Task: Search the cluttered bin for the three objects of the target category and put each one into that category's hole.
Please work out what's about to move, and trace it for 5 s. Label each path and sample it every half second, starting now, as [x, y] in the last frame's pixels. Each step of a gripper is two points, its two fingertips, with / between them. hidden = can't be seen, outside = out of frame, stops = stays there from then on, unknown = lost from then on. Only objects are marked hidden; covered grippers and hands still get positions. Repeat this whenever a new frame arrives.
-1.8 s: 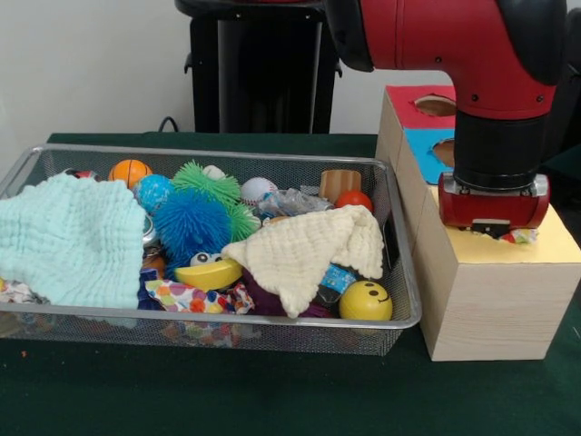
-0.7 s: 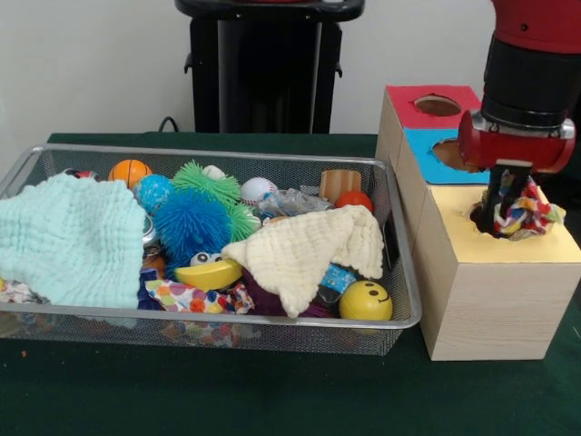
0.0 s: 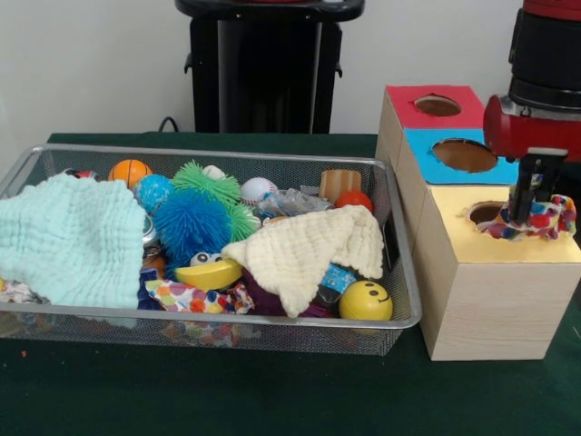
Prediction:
crumpled polka-dot paper: [534, 216] [535, 222] [535, 217] [535, 203] [536, 202] [521, 211] [489, 218] [456, 212] [462, 207] [498, 219] [529, 234]
gripper: [522, 221]/[522, 221] [511, 241]/[511, 241] [515, 232]/[515, 232] [513, 204]/[513, 204] [525, 202]/[525, 202] [510, 216]/[510, 216] [456, 238]/[456, 238] [404, 216]/[404, 216] [395, 200]/[395, 200] [464, 214]/[464, 214] [515, 222]/[515, 222]

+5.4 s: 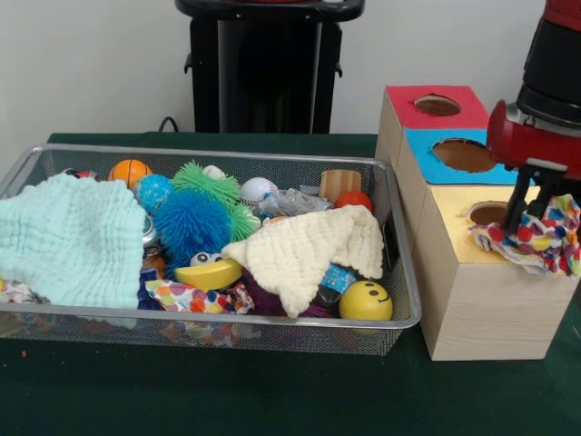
crumpled polka-dot paper: [536, 237] [532, 226] [508, 196] [498, 189] [498, 198] [500, 198] [511, 200] [528, 212] [534, 232] [538, 241] [534, 230]
gripper: [512, 233]/[512, 233] [501, 225]/[501, 225] [487, 152]/[487, 152] [476, 161]/[476, 161] [476, 169]/[476, 169] [477, 170]/[477, 170] [493, 181]/[493, 181] [506, 201]/[506, 201] [495, 249]/[495, 249] [501, 256]/[501, 256] [502, 226]/[502, 226]

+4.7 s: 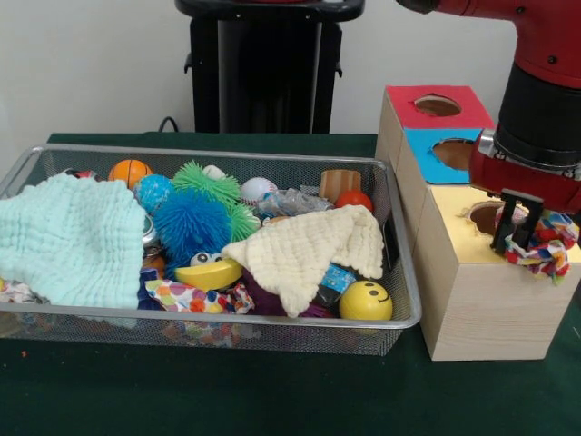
crumpled polka-dot paper: [540, 243] [529, 222] [526, 217] [516, 230] [510, 238] [505, 239] [505, 235] [505, 233] [503, 236] [505, 235] [509, 232]
gripper: [501, 252]/[501, 252] [501, 217]/[501, 217] [500, 211]/[500, 211] [488, 235]/[488, 235] [479, 254]/[479, 254] [476, 255]/[476, 255] [469, 245]/[469, 245] [471, 236]/[471, 236] [468, 257]/[468, 257] [470, 254]/[470, 254] [491, 237]/[491, 237]

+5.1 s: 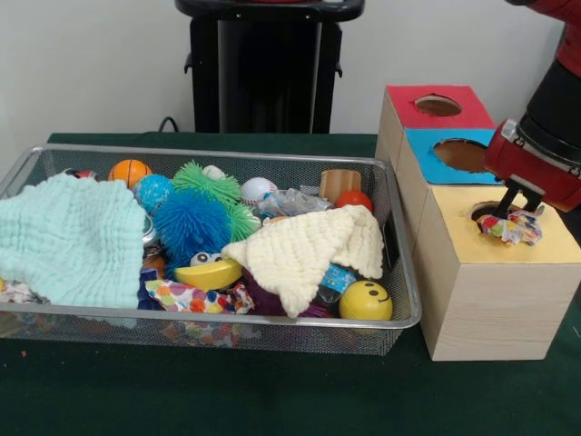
crumpled polka-dot paper: [510, 232] [510, 234] [509, 234] [510, 233] [512, 227] [515, 225] [514, 224] [523, 224] [531, 217] [521, 207] [519, 205]
gripper: [491, 237]/[491, 237] [490, 246]/[490, 246] [489, 246]/[489, 246] [493, 238]/[493, 238] [495, 234]/[490, 231] [507, 238]/[482, 223] [507, 237]/[482, 223] [513, 220]/[486, 204] [562, 183]/[522, 163] outside/[550, 153] [579, 186]/[563, 179]

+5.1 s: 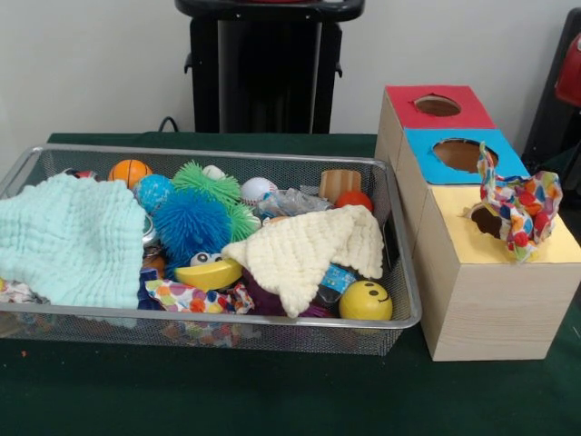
crumpled polka-dot paper: [518, 205] [517, 205] [515, 206] [511, 209] [504, 210] [497, 176] [518, 226] [505, 363] [505, 408] stops
gripper: [571, 187]/[570, 186] [566, 197]/[566, 197] [555, 197]/[555, 197] [536, 212]/[536, 212] [516, 223]/[516, 223] [491, 163]/[491, 163] [497, 187]/[497, 187] [557, 277]/[557, 277] [539, 259]/[539, 259] [556, 269]/[556, 269] outside

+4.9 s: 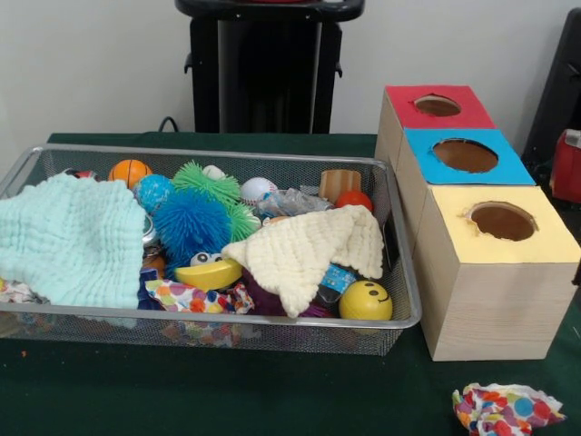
gripper: outside outside/[574, 283] outside/[566, 299] [577, 356]/[521, 337] [507, 342]/[462, 321] [511, 342]/[470, 323] [530, 356]/[487, 337] [555, 388]/[509, 370] [537, 428]/[491, 410] outside/[475, 421] [505, 412]/[481, 401]

